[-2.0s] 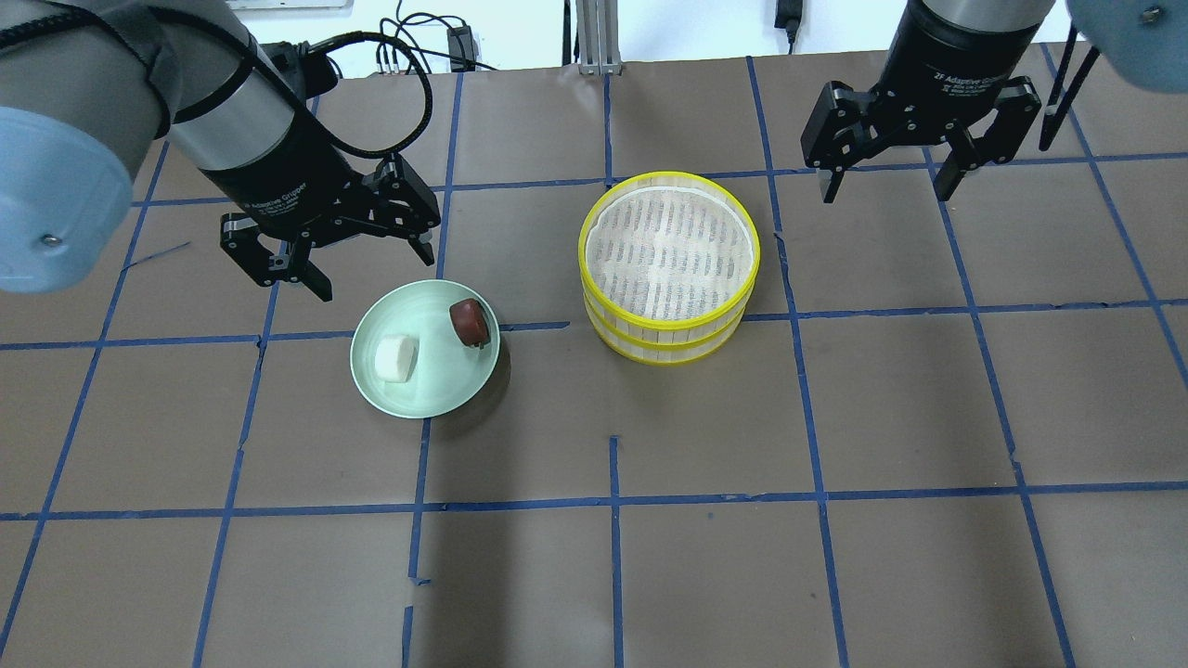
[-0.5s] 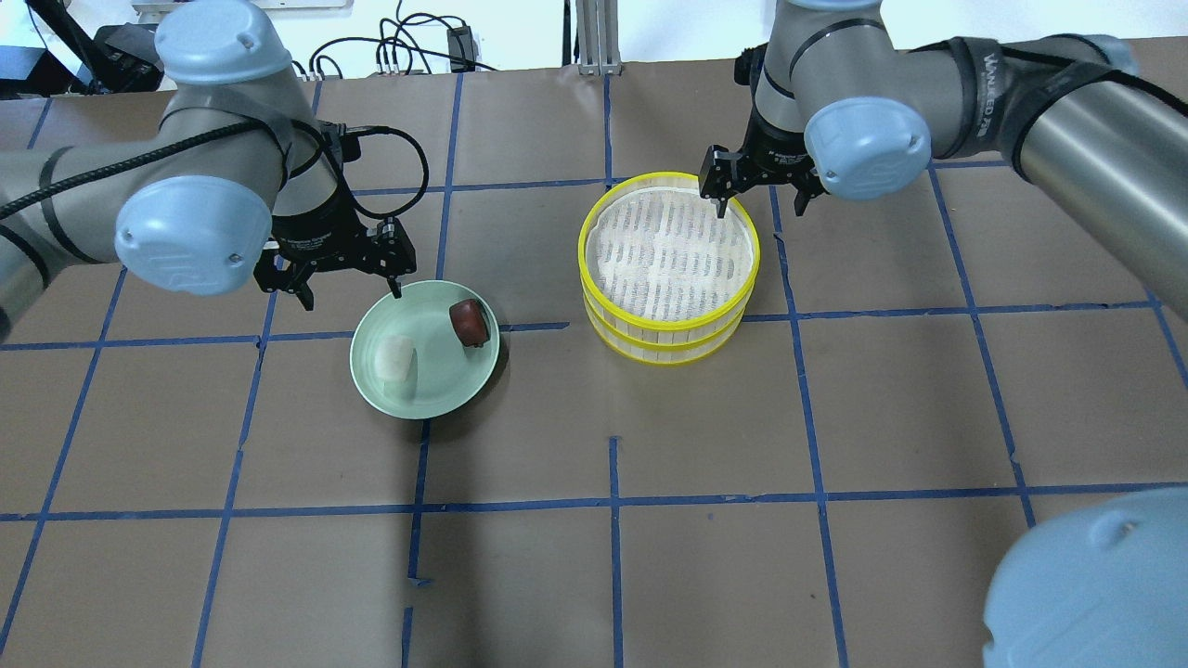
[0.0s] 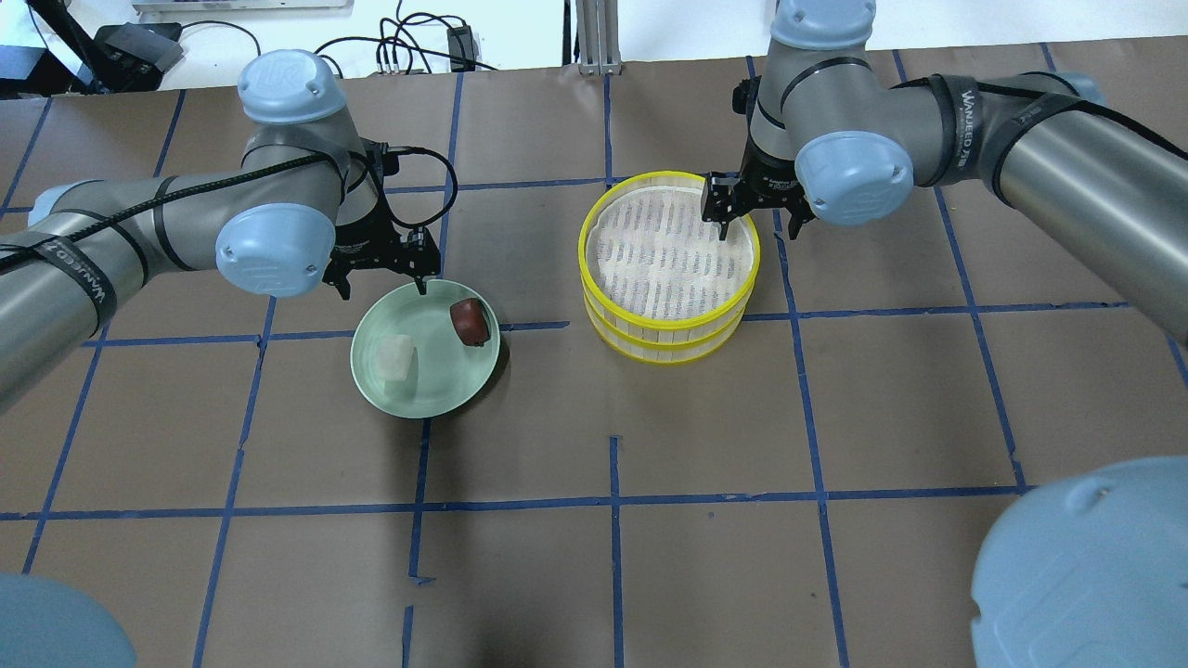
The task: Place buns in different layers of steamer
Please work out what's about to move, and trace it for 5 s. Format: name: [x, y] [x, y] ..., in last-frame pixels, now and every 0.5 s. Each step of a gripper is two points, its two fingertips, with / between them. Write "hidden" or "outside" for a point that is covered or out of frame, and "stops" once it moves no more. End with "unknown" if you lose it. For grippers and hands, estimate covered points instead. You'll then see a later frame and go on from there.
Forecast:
white bun: [395, 358] [395, 358] [396, 358] [395, 335] [437, 264] [528, 235] [594, 252] [625, 266] [614, 276] [683, 241] [692, 233]
yellow-rimmed steamer layer: [668, 258] [668, 256] [670, 246] [723, 232] [835, 228] [892, 235] [896, 236] [898, 238] [898, 238] [897, 232] [844, 223]
robot's left gripper: [353, 299]/[422, 294] [367, 337]/[430, 333] [368, 356]/[430, 355] [394, 334]/[409, 333] [412, 250]/[417, 249] [549, 226]/[554, 223] [624, 251]/[631, 246] [611, 263]/[653, 231] [603, 265]/[659, 222] [597, 267]/[654, 228] [508, 266]/[573, 251]
robot's right gripper: [724, 235]/[788, 235] [742, 249]/[764, 249] [755, 246]/[761, 247] [805, 225]/[812, 224] [921, 210]/[928, 209] [975, 214]/[982, 213] [978, 216]/[985, 215] [978, 216]/[985, 214] [978, 215]/[985, 214] [977, 213]/[984, 211] [924, 208]/[931, 207]

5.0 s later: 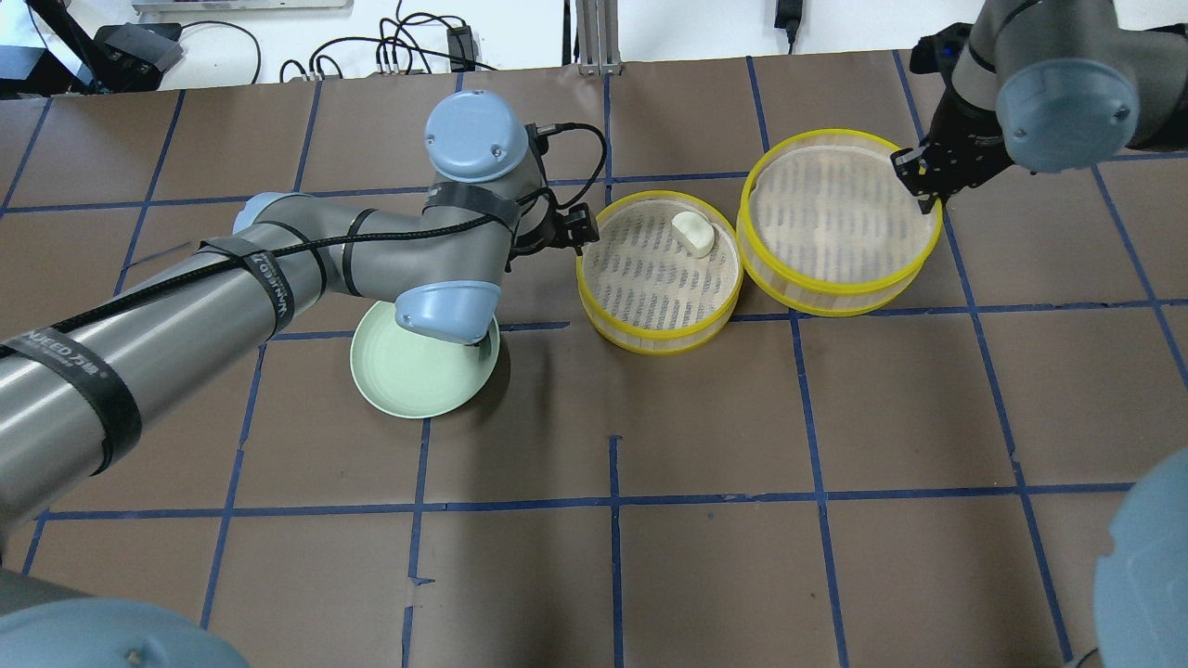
brown bun: hidden hidden [470, 323] [472, 325] [470, 311] [494, 264] [570, 204] [635, 187] [602, 222] stops
yellow-rimmed steamer layer: [839, 223] [758, 232] [677, 241] [661, 247] stops
robot's left gripper: [500, 266]/[564, 253] [431, 270]/[497, 265] [432, 307]/[494, 302] [451, 314]/[480, 309] [463, 292]/[468, 291] [493, 242]/[498, 240] [572, 189]/[575, 184] [619, 193]/[630, 173] [606, 213]/[641, 150] [568, 192]/[622, 140] [447, 191]/[518, 167]
robot's right gripper: [916, 209]/[924, 208] [819, 222]/[826, 222] [754, 244]/[761, 244] [745, 254]/[751, 255] [743, 257]/[749, 258] [742, 260]/[750, 260] [759, 231]/[816, 230] [820, 194]/[911, 191] [807, 197]/[905, 192] [802, 220]/[898, 215] [803, 217]/[899, 213]

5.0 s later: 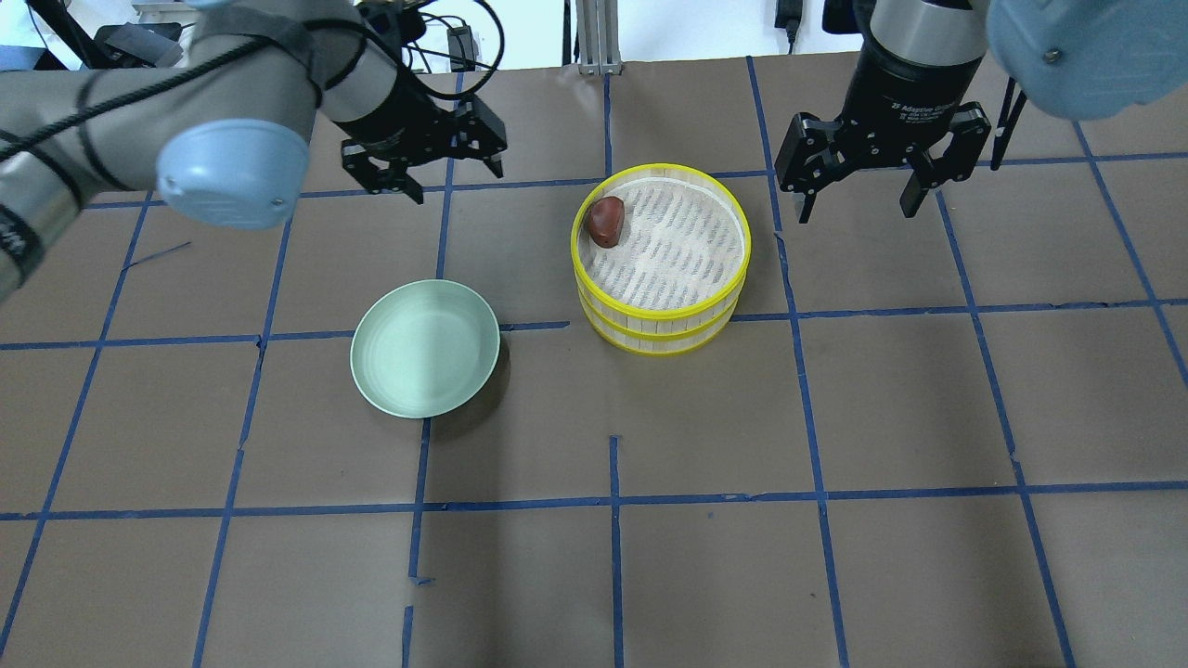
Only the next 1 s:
robot's left gripper: [432, 196]/[504, 172] [308, 273]/[397, 249] [272, 284]/[365, 262]

